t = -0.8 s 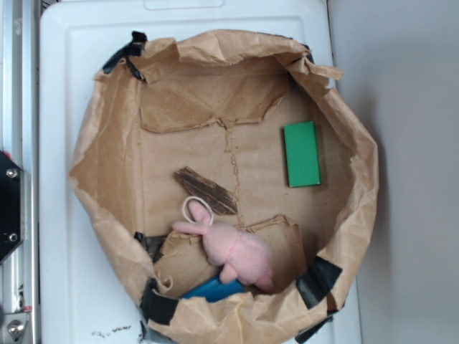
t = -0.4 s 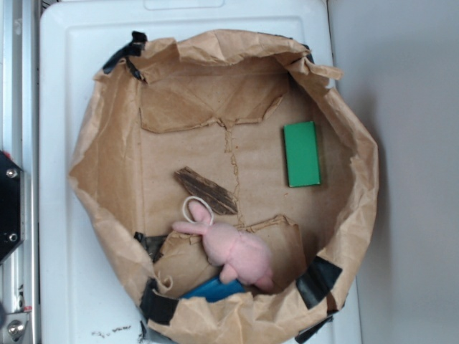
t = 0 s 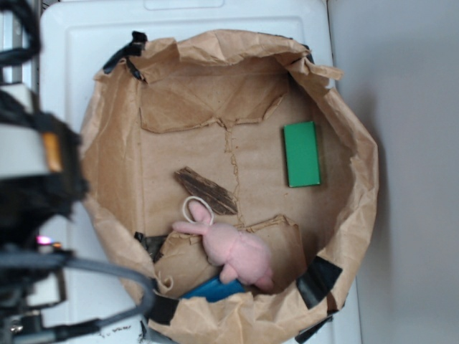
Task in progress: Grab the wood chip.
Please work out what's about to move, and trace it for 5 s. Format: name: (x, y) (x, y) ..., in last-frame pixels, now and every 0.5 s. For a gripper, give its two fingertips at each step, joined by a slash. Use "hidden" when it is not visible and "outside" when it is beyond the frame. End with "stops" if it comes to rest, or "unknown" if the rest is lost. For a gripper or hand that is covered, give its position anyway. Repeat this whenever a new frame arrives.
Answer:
black robot gripper: (25, 247)/(43, 147) (139, 238)/(162, 142) (207, 231)/(231, 138) (217, 224)/(248, 130) (222, 219)/(251, 136) (219, 214)/(248, 133) (195, 199)/(228, 123) (180, 196)/(213, 124) (173, 211)/(206, 140) (175, 226)/(203, 159) (184, 228)/(206, 166)

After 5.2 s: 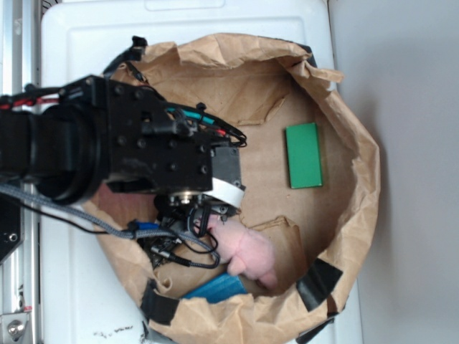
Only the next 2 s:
pink plush bunny: (238, 247) (251, 244) (258, 247) (254, 248) (244, 249)
black robot gripper: (188, 228)/(208, 168) (205, 214)/(217, 177) (217, 207)/(223, 185) (204, 170)/(211, 148) (187, 131)/(196, 107)

